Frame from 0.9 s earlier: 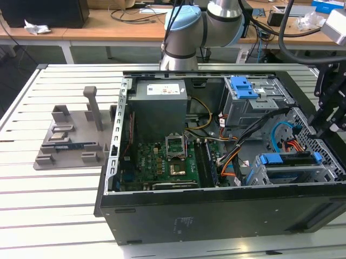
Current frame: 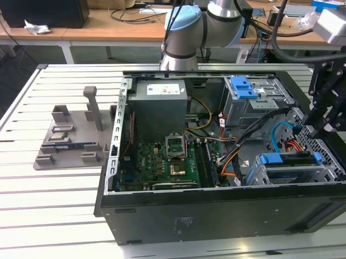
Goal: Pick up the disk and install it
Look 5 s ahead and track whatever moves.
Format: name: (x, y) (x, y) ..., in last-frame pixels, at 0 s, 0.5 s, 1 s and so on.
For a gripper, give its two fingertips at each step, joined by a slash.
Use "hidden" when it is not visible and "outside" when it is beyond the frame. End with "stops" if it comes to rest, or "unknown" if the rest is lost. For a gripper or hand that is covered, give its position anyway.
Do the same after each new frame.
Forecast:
black Robotiq gripper: (304, 124)/(312, 137) (297, 122)/(305, 136) (291, 120)/(299, 134) (287, 120)/(295, 133) (287, 123)/(295, 136) (287, 125)/(295, 137) (289, 128)/(293, 136) (289, 128)/(293, 135) (289, 129)/(293, 136) (289, 131)/(292, 138) (288, 133)/(292, 140)

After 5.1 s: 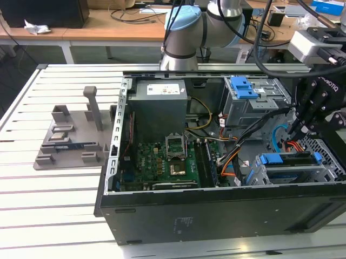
black Robotiq gripper: (288, 133)/(292, 140) (288, 135)/(291, 142) (287, 137)/(290, 144) (286, 142)/(289, 149) (286, 149)/(289, 156) (286, 151)/(290, 157) (289, 148)/(293, 155) (295, 139)/(299, 146) (299, 134)/(303, 140) (302, 131)/(306, 137) (304, 128)/(308, 134)

